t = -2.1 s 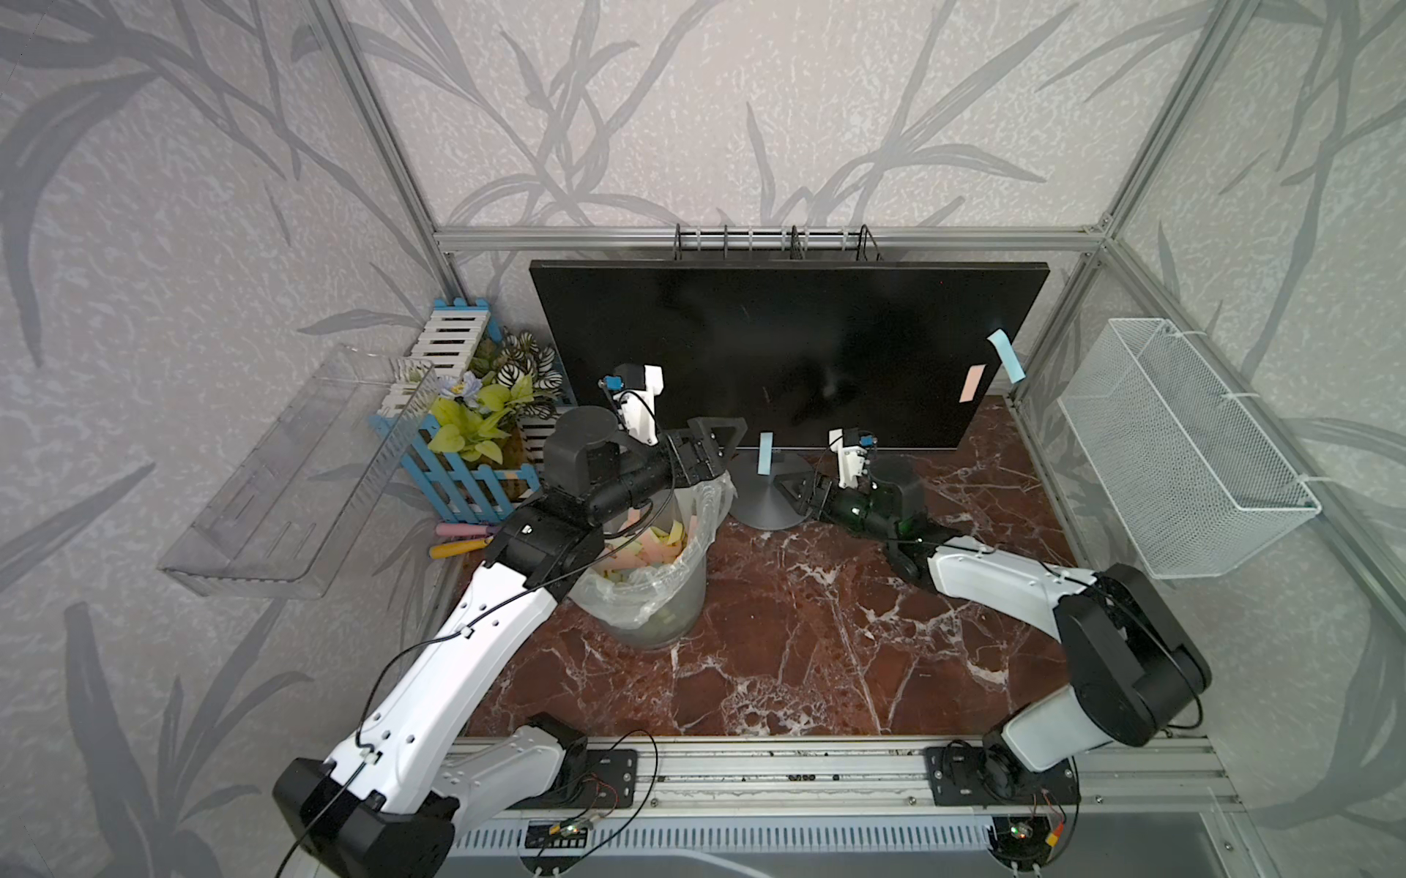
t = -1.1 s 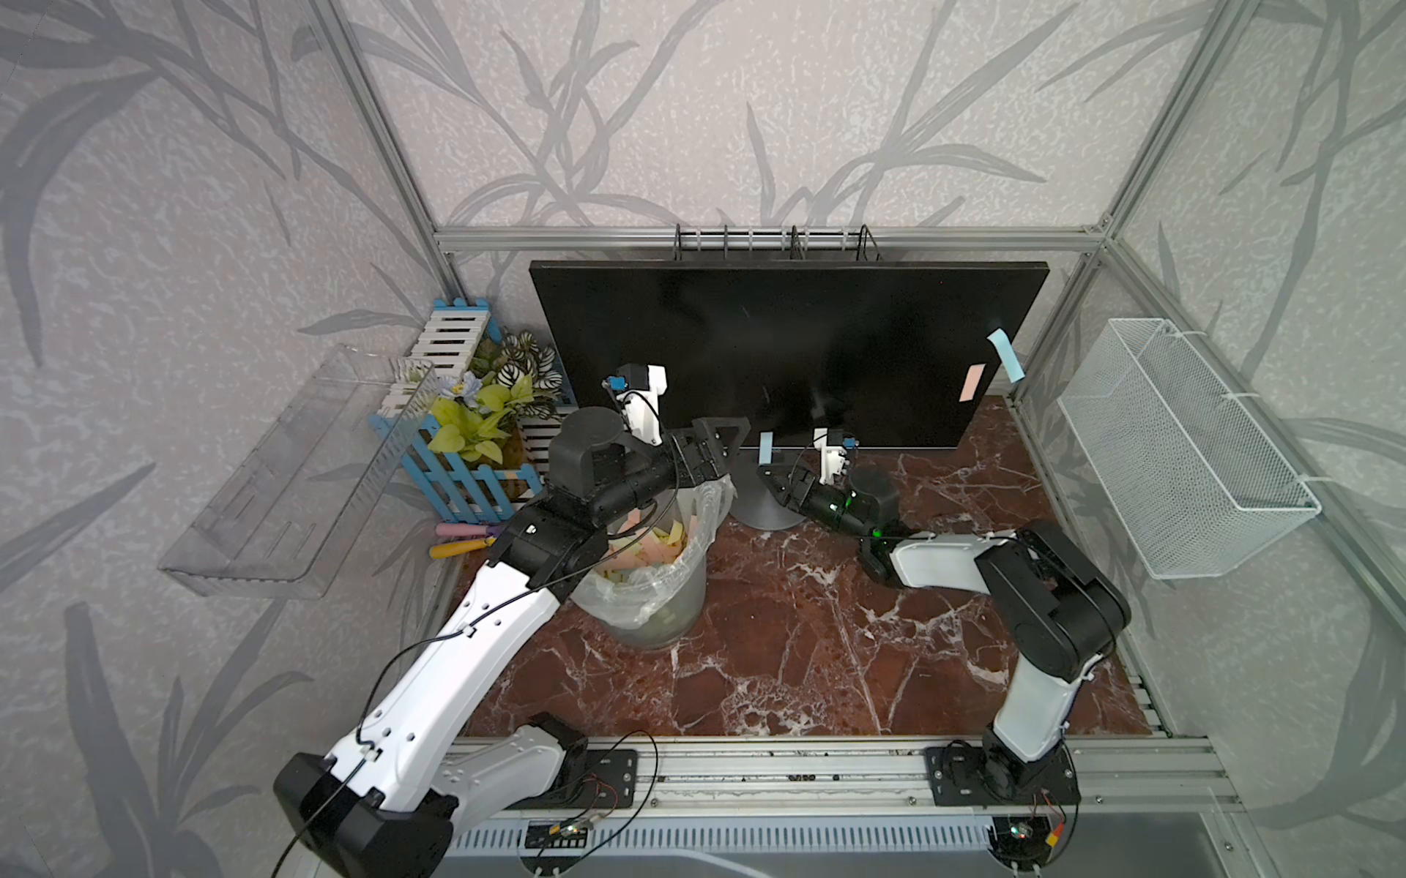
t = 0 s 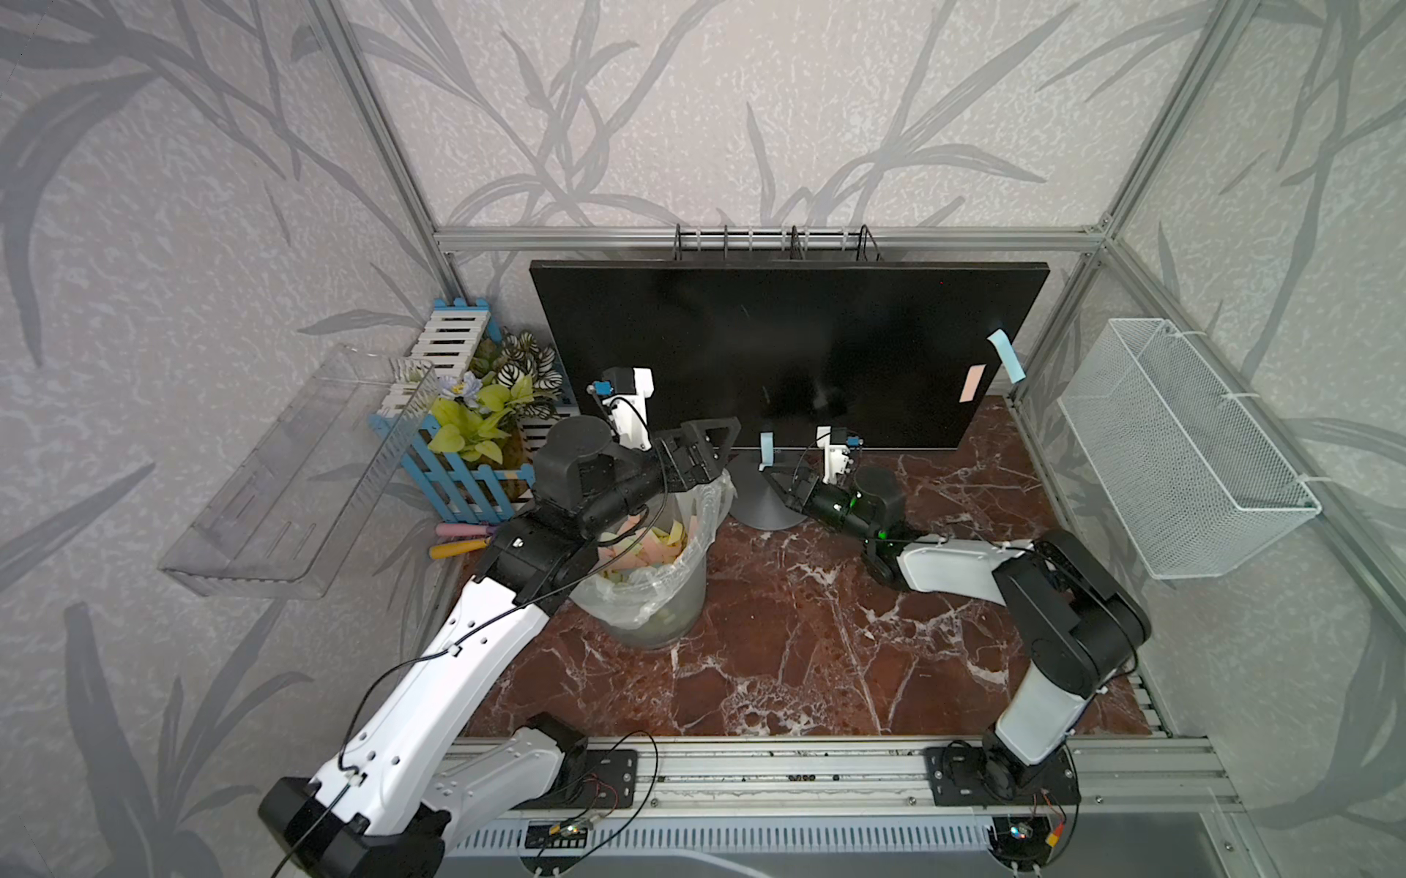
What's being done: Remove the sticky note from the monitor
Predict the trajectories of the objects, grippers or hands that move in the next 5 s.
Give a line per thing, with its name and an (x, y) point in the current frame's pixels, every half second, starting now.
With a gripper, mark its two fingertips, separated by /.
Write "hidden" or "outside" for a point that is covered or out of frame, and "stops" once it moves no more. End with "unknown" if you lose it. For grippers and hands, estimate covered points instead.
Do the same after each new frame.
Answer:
blue sticky note: (767, 452) (764, 452) (707, 421) (633, 488) (611, 527) hidden hidden hidden hidden hidden hidden
robot's left gripper: (691, 433)/(737, 425) (662, 438)/(711, 426) (619, 440)/(674, 421) (558, 429)/(612, 398) (559, 429)/(613, 397) (568, 427)/(621, 397) (626, 416)/(677, 396) (695, 407)/(745, 396) (774, 408)/(829, 406) (805, 409)/(860, 412) (815, 410)/(870, 414)
robot's right gripper: (763, 471)/(763, 471) (758, 475)/(758, 475) (708, 450)/(709, 450) (632, 519)/(633, 518) (611, 533)/(631, 517) (616, 520)/(641, 502) (680, 478)/(710, 462) (756, 452)/(787, 445) (902, 418)/(929, 429) (1011, 413)/(1034, 433) (1026, 382)/(1040, 403)

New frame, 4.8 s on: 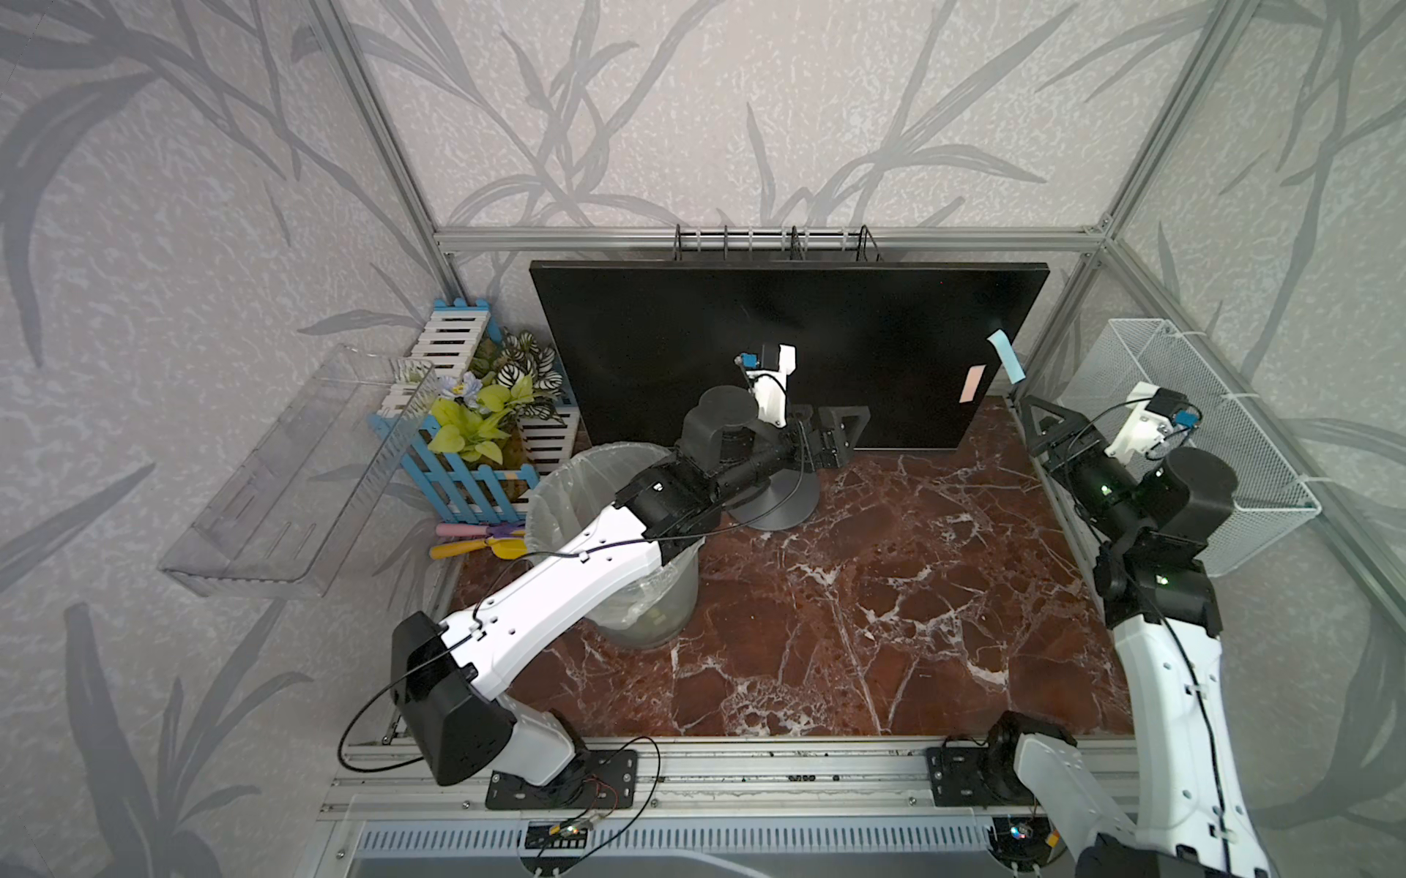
blue sticky note: (1006, 356) (1006, 356) (1006, 356) (997, 359) (949, 376) (850, 405) (702, 447) (637, 470) hidden hidden hidden
robot's left gripper: (812, 410)/(867, 414) (815, 410)/(870, 414) (817, 411)/(871, 416) (817, 411)/(871, 415) (815, 409)/(870, 413) (720, 388)/(777, 383) (609, 381)/(662, 355) (588, 383)/(637, 351) (585, 385)/(633, 353) (592, 383)/(639, 353) (662, 378)/(707, 357)
robot's right gripper: (1024, 399)/(1043, 420) (1027, 366)/(1038, 387) (1011, 355)/(1020, 372) (1007, 364)/(1010, 369) (1002, 377)/(1002, 378) (855, 424)/(856, 425) (705, 459)/(706, 459) (623, 493)/(631, 488) (603, 508)/(628, 489) (652, 484)/(679, 464) (765, 436)/(792, 430)

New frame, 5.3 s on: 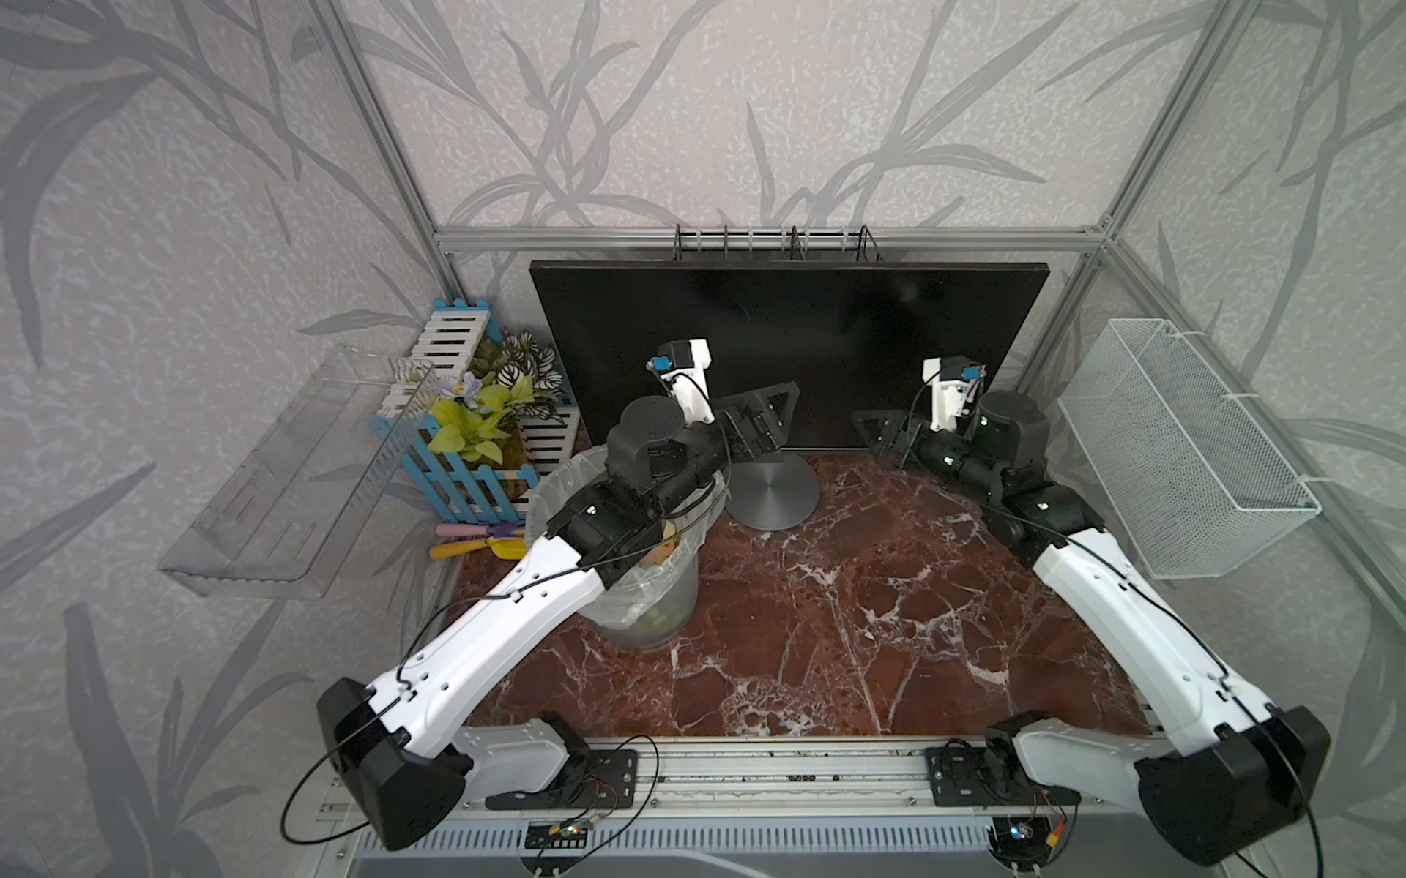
robot's left gripper: (743, 398)/(793, 388) (809, 405)/(865, 404) stops
robot's right gripper: (853, 416)/(879, 421) (982, 413)/(1000, 433) (1004, 404)/(1006, 425) (976, 399)/(975, 417) (966, 395)/(965, 412) stops

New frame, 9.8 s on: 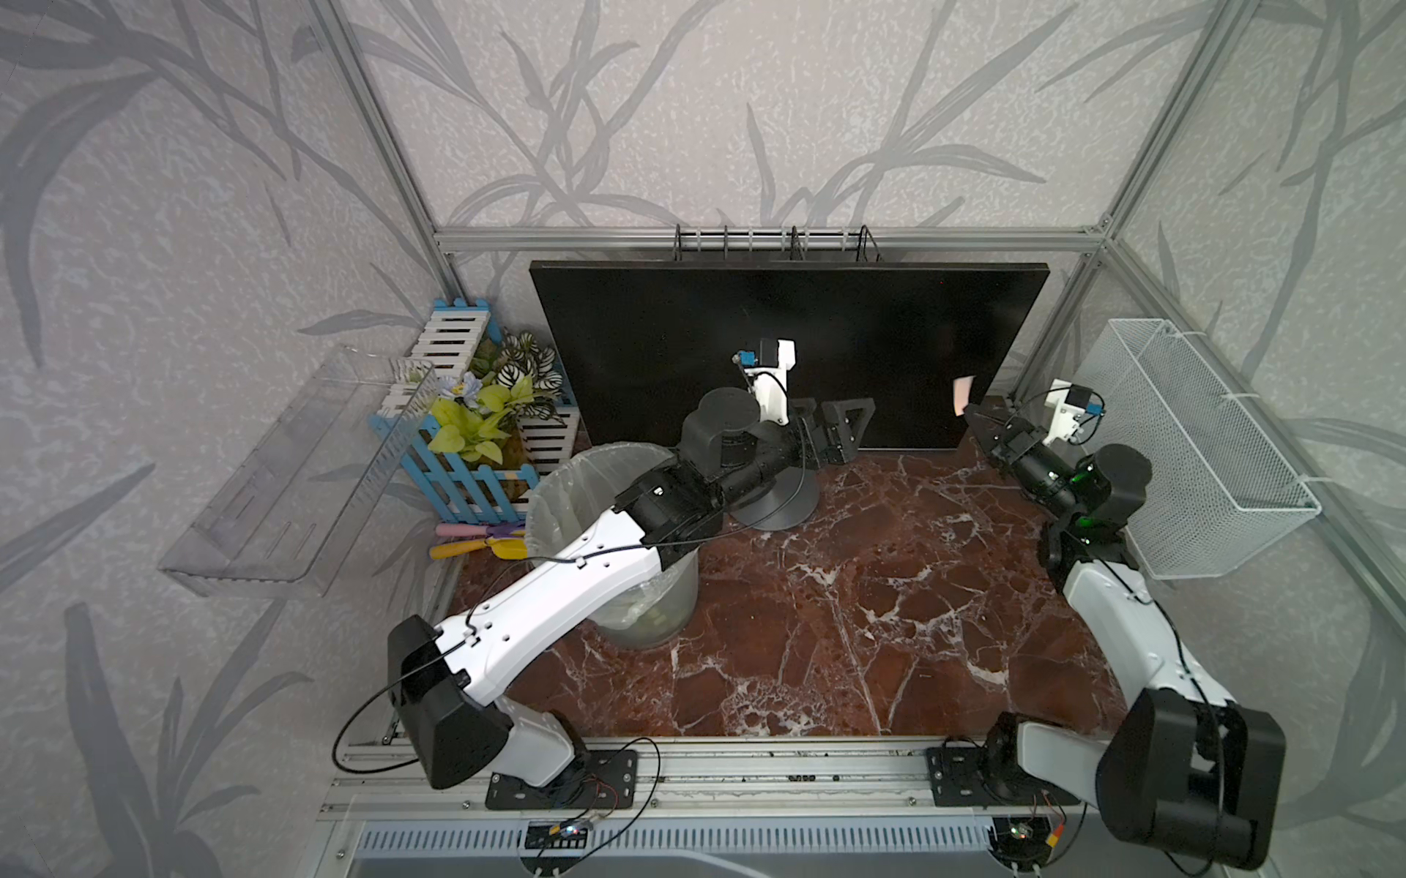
pink sticky note: (962, 395) (883, 416) (761, 431) (648, 488) (609, 562) (609, 562) (609, 562) (620, 571) (694, 542) stops
trash bin with plastic liner: (626, 544) (626, 544) (626, 544) (626, 544) (626, 544) (626, 544) (626, 544) (639, 552) (714, 528) stops
robot's left gripper: (814, 403)/(871, 405) (786, 393)/(845, 394) (643, 356)/(699, 338) (556, 355)/(608, 324) (555, 359)/(607, 330) (542, 383)/(602, 357) (540, 388)/(601, 363) (542, 393)/(602, 368) (543, 394)/(603, 370) (539, 419)/(603, 400) (515, 513)/(579, 493)
robot's right gripper: (965, 407)/(965, 408) (901, 436)/(902, 437) (776, 438)/(776, 438) (664, 479)/(665, 478) (629, 509)/(651, 488) (674, 469)/(706, 445) (667, 474)/(699, 452) (684, 479)/(688, 476) (744, 461)/(770, 444) (815, 410)/(871, 390) (977, 474)/(1040, 490)

